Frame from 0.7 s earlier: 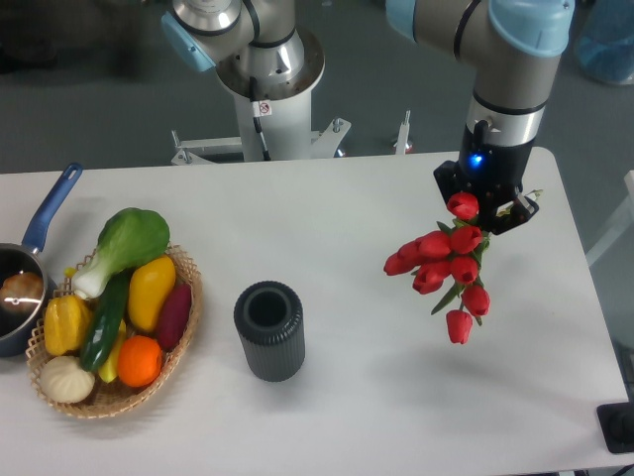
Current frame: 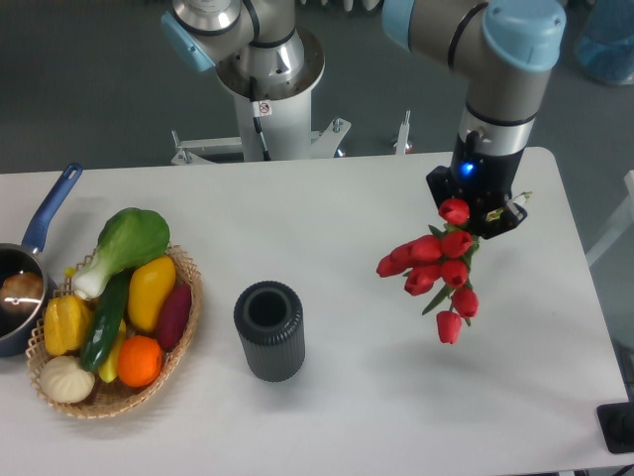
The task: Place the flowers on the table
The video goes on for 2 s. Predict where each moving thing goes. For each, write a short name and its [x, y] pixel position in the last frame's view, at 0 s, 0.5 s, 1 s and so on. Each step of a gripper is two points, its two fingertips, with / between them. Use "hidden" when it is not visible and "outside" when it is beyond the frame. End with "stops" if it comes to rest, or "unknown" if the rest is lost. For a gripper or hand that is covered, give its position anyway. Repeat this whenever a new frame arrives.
bunch of red tulips: [442, 264] [420, 271] [403, 282] [394, 300] [385, 317]
black robot gripper: [465, 225]/[477, 233] [440, 238]/[452, 246] [422, 243]/[440, 256] [411, 238]/[445, 262] [399, 233]/[450, 269]

